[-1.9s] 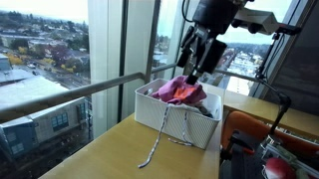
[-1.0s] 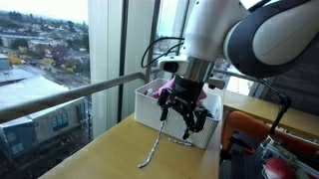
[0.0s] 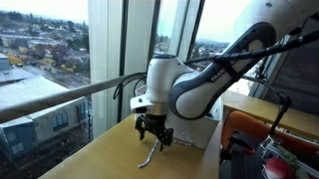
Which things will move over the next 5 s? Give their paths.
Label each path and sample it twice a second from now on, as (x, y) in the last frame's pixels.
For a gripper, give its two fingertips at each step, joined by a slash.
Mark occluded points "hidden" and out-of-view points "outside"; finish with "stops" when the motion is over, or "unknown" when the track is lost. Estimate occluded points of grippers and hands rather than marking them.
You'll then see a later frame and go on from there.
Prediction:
black and white drawstring: (158, 140) (158, 140) (158, 140) (158, 140) (158, 140) (158, 140) (160, 138) (159, 138) (159, 123) (166, 86) (174, 82)
gripper: (143, 140)/(161, 150) (137, 136)/(155, 146) (139, 139)/(157, 149) (137, 156)/(159, 165) (140, 155)/(160, 163) (149, 157)/(157, 160) (157, 159)/(157, 159) (156, 155)/(156, 155) (153, 123)/(153, 123) (169, 71)/(169, 71) (187, 66)/(187, 66)

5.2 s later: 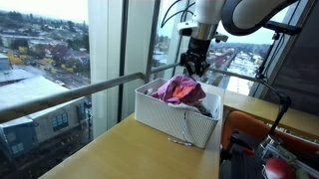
black and white drawstring: (177, 84) (175, 90) (172, 93) (175, 97) (175, 97) (174, 96) (173, 95) (172, 93) (172, 93) (172, 93) hidden
pink and orange cloth: (179, 91) (176, 95) (173, 95) stops
gripper: (190, 77)/(190, 77) (191, 99)/(191, 99) (186, 104)/(186, 104) (183, 113)/(183, 113) (187, 111)/(189, 113) (196, 95)/(207, 103) (209, 78)/(231, 93) (206, 95)/(235, 115) (189, 114)/(213, 130) (172, 125)/(192, 137) (166, 137)/(186, 145)

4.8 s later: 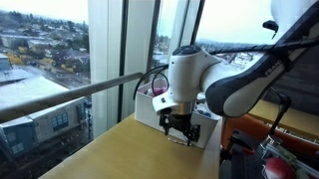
black and white drawstring: (184, 134) (184, 134) (184, 134) (183, 134) (182, 133) (180, 116) (186, 91) (191, 91) (193, 100) (191, 97) (191, 92)
gripper: (168, 134)/(188, 144) (164, 135)/(184, 142) (171, 133)/(190, 139) (179, 137)/(191, 141) (184, 137)/(184, 138) (182, 111)/(182, 111) (190, 73)/(191, 73) (197, 79)/(197, 79) (198, 92)/(198, 92) (195, 85)/(195, 85) (193, 76)/(193, 77)

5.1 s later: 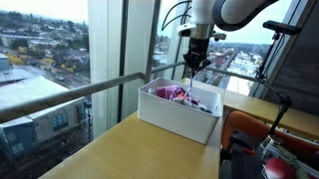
black and white drawstring: (190, 91) (191, 93) (192, 95) (192, 97) (192, 99) (191, 100) (190, 101) stops
gripper: (193, 76)/(193, 76) (194, 79)/(194, 80) (195, 88)/(195, 89) (191, 94)/(197, 97) (185, 75)/(199, 82) (190, 62)/(205, 69) (193, 63)/(208, 70) (187, 74)/(203, 82) (185, 88)/(194, 92) (182, 99)/(183, 99) (180, 104)/(180, 104)

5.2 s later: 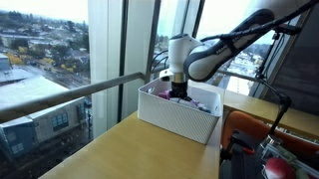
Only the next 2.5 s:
gripper: (180, 109)/(180, 109) (179, 110)/(179, 110) (180, 100)/(182, 102) (184, 72)/(196, 79) (190, 65)/(208, 75) (191, 66)/(209, 76)

